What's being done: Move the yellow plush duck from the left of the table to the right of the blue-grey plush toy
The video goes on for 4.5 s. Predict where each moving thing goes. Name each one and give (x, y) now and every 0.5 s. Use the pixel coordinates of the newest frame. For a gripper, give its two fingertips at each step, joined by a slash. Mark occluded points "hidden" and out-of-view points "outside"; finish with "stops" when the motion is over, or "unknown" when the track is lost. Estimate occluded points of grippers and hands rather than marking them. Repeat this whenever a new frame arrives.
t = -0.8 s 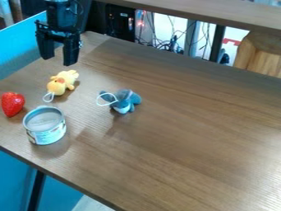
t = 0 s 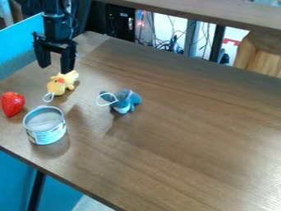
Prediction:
yellow plush duck: (62, 83) (62, 83) (66, 82) (73, 60) (113, 73) (160, 98) (198, 118) (210, 129) (216, 132) (217, 133)
black robot gripper: (45, 67)/(66, 72) (49, 78)/(70, 84) (57, 80)/(73, 86) (65, 57)/(79, 63) (104, 72)/(119, 79) (150, 97)/(165, 105) (189, 117)/(202, 126) (205, 127)/(216, 136) (194, 112)/(213, 121) (157, 85)/(181, 94)

